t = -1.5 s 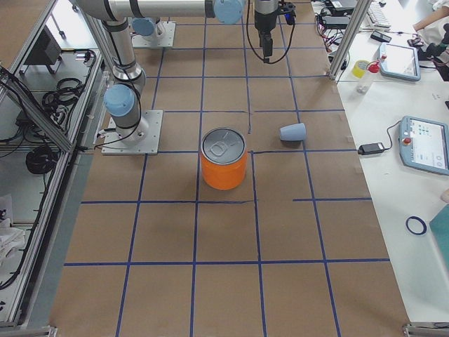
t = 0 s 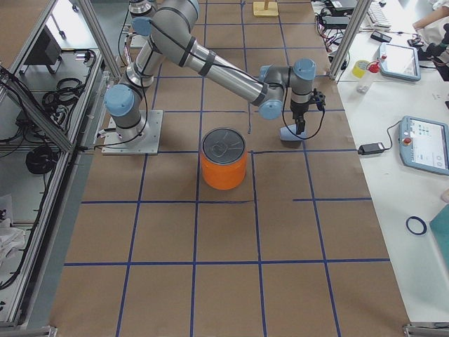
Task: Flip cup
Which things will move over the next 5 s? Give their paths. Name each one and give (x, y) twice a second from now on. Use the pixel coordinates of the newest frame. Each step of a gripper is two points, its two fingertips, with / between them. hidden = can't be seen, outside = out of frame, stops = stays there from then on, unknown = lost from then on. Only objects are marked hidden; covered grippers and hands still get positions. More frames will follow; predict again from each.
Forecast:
light blue cup: (293, 133) (293, 133) (293, 133) (292, 133) (292, 133) (290, 122) (284, 90) (271, 72) (255, 60) (251, 57) (252, 57)
left gripper: (300, 135)/(298, 125) (300, 139)/(299, 128) (301, 140)/(299, 130) (301, 140)/(300, 130) (302, 139)/(301, 131) (300, 128)/(299, 120) (295, 94)/(292, 87) (280, 73)/(276, 68) (261, 58)/(256, 54) (257, 53)/(251, 51) (257, 53)/(250, 52)

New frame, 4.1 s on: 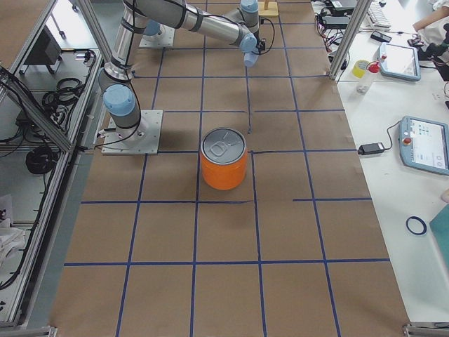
left gripper: (257, 54)/(251, 51) (257, 53)/(251, 51) (257, 54)/(250, 52) (256, 57)/(249, 56) (256, 59)/(249, 57) (256, 58)/(248, 56) (257, 57)/(247, 56) (255, 50)/(245, 49) (253, 41)/(242, 39) (252, 42)/(244, 39) (251, 47)/(246, 43)

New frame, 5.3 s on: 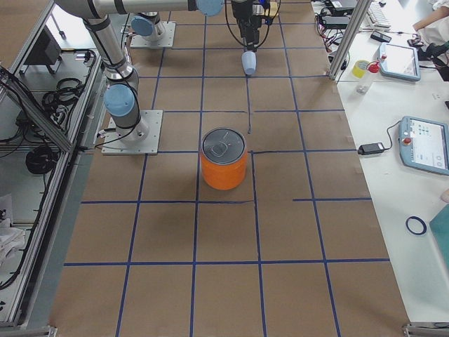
light blue cup: (249, 62) (250, 62) (250, 62) (254, 58) (260, 49) (265, 38) (270, 28) stops
right gripper: (246, 48)/(256, 49) (247, 51)/(256, 51) (248, 53)/(255, 54) (253, 49)/(260, 50) (260, 40)/(266, 42) (264, 31)/(270, 34) (269, 23)/(273, 25) (268, 20)/(273, 22) stops

